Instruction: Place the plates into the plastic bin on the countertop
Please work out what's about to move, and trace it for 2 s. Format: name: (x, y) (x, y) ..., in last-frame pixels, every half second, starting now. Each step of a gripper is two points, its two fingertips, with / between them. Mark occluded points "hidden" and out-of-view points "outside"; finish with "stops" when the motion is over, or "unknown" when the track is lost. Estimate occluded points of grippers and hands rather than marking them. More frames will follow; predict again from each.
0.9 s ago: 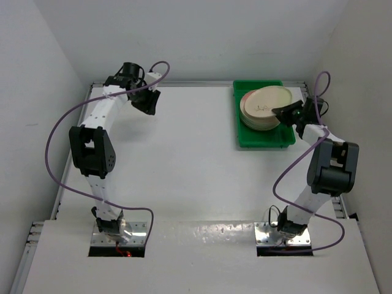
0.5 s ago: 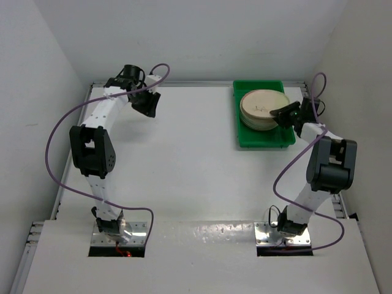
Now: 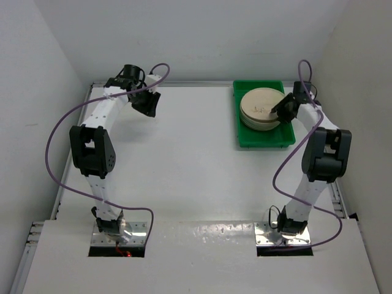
robot's left gripper: (148, 111)/(155, 115) (147, 111)/(155, 115) (148, 126)/(155, 131) (123, 148)/(131, 153) unknown
robot's right gripper: (273, 113)/(278, 119) (275, 121)/(286, 127) (278, 154)/(297, 164) (279, 162)/(297, 175) unknown

